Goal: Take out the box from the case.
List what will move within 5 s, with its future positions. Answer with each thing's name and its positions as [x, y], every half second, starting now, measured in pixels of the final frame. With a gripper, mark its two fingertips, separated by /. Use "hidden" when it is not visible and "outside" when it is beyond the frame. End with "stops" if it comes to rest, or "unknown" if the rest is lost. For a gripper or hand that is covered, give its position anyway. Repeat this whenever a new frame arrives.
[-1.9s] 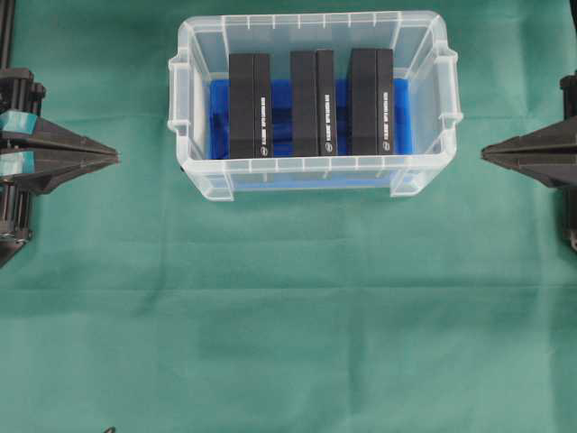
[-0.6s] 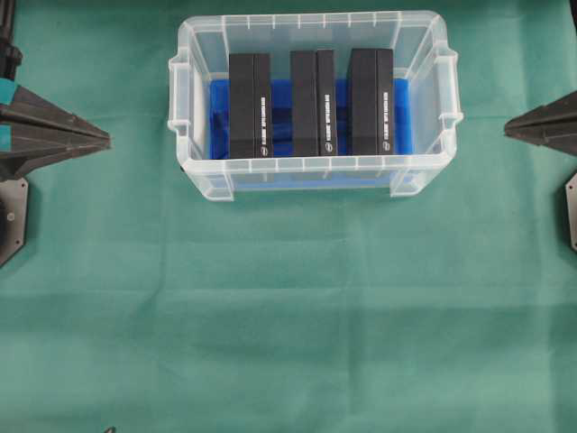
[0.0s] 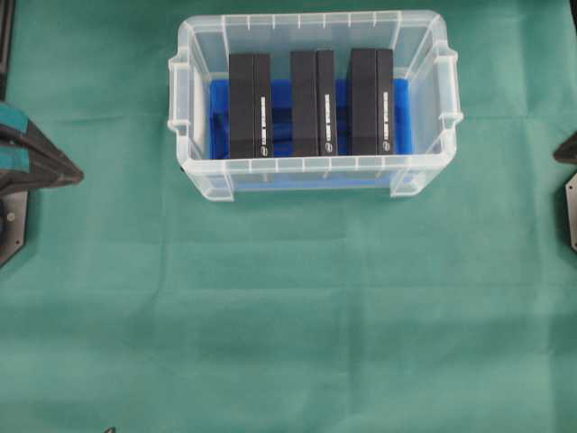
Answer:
robot's left gripper: [77, 168]/[77, 169] [51, 182]/[51, 183] [41, 180]/[41, 181] [19, 169]/[20, 170] [23, 165]/[23, 165] [19, 100]/[20, 100] [13, 69]/[14, 70] [8, 72]/[20, 73] outside/[50, 77] stops
robot's right gripper: [558, 159]/[558, 156] outside outside outside outside outside outside [574, 63]/outside [544, 62]/outside stops

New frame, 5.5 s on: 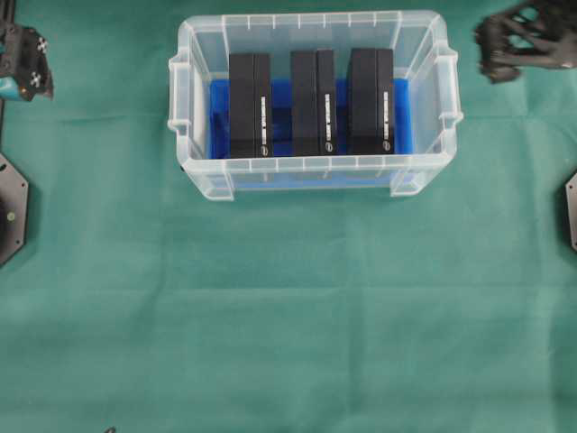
robot's right gripper: [492, 63]/[565, 62] [381, 66]/[453, 60] [297, 85]/[368, 81] [275, 91]/[345, 87] [276, 89]/[345, 85] [276, 86]/[346, 81] [279, 88]/[349, 83] [279, 92]/[347, 86] [281, 96]/[347, 91] [283, 100]/[347, 94] [283, 105]/[345, 98]

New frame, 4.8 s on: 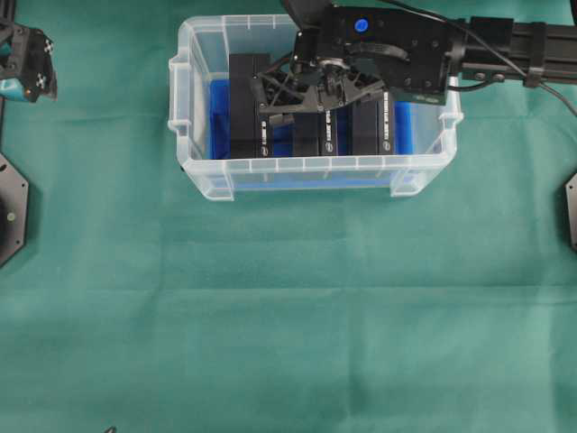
black camera box: [312, 108] [312, 108] [312, 108] [312, 108] [315, 104] [320, 90] [328, 73] [328, 65] [331, 77] [335, 89] [333, 130]
robot's left gripper: outside/[58, 81] outside/[53, 81] outside/[51, 81] outside/[52, 82] outside/[52, 81] outside/[53, 81] outside/[51, 81] outside/[51, 80] outside/[51, 81] outside/[48, 83] outside/[37, 86]
robot's right gripper: [285, 103]/[347, 97] [281, 107]/[342, 101] [282, 108]/[341, 105] [290, 111]/[334, 111] [294, 107]/[338, 108] [294, 78]/[344, 82] [302, 45]/[357, 50] [301, 34]/[357, 41] [301, 35]/[358, 41] [303, 51]/[360, 55] [298, 116]/[357, 117]

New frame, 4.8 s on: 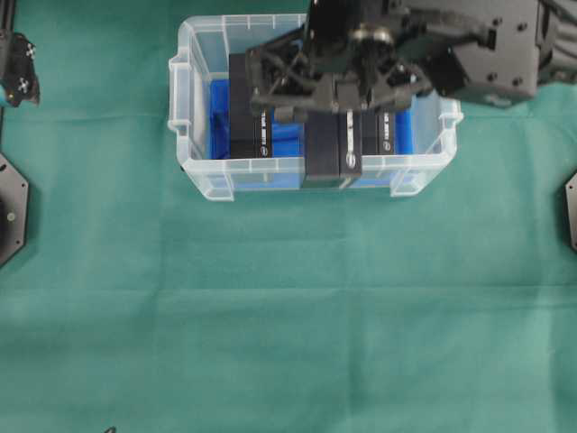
black camera box: [334, 112] [333, 169] [343, 263] [349, 280] [338, 283] [337, 284] [331, 287] [332, 288] [330, 284] stops
robot's left gripper: outside/[40, 85] outside/[28, 90] outside/[25, 95] stops
robot's right gripper: [301, 95]/[359, 97] [299, 161]/[358, 163] [314, 247]/[375, 251] [318, 265]/[379, 268] [308, 269]/[362, 271] [312, 275]/[362, 278] [310, 279]/[356, 282] [310, 279]/[356, 281] [303, 277]/[364, 279] [302, 263]/[367, 266] [304, 255]/[375, 256]

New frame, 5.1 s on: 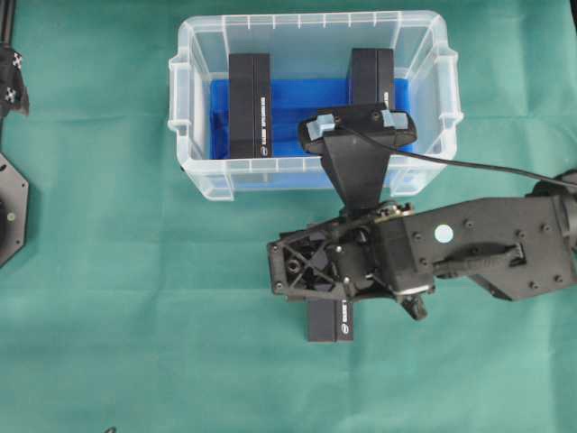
robot's left gripper: outside/[29, 96] outside/[29, 96] outside/[27, 96] outside/[28, 96] outside/[28, 96] outside/[28, 96] outside/[28, 96] outside/[45, 95] [56, 74]/[126, 80] [146, 64]/[218, 72] [204, 60]/[277, 70]
robot's right gripper: [304, 255]/[375, 256] [341, 268]/[413, 266] [459, 259]/[532, 258] [512, 242]/outside [517, 153]/outside [516, 78]/outside [518, 74]/outside [518, 74]/outside [518, 74]/outside [517, 74]/outside [514, 72]/outside

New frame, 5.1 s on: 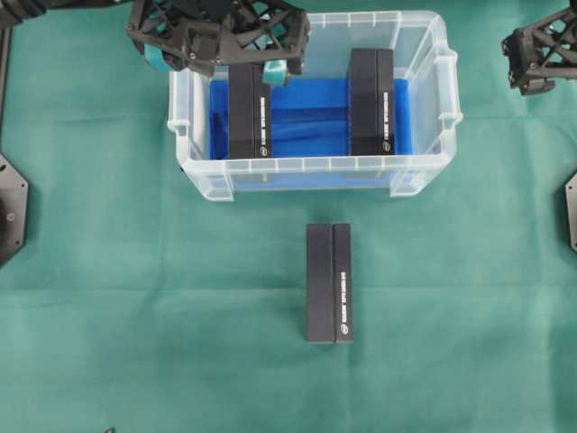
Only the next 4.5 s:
robot's left gripper: [207, 59]/[280, 69] [211, 59]/[284, 69] [211, 59]/[284, 68] [211, 59]/[284, 69] [213, 71]/[284, 81] [219, 88]/[286, 94] [231, 95]/[295, 100] [220, 98]/[284, 105] [222, 100]/[283, 104] [222, 105]/[282, 108]
robot's right gripper: [513, 73]/outside [510, 72]/[575, 71] [511, 71]/[575, 70] [511, 72]/[575, 71] [510, 72]/[575, 72] [511, 75]/[575, 74] [509, 76]/[573, 74] [508, 78]/[573, 76] [507, 76]/[571, 75] [504, 75]/[567, 73]

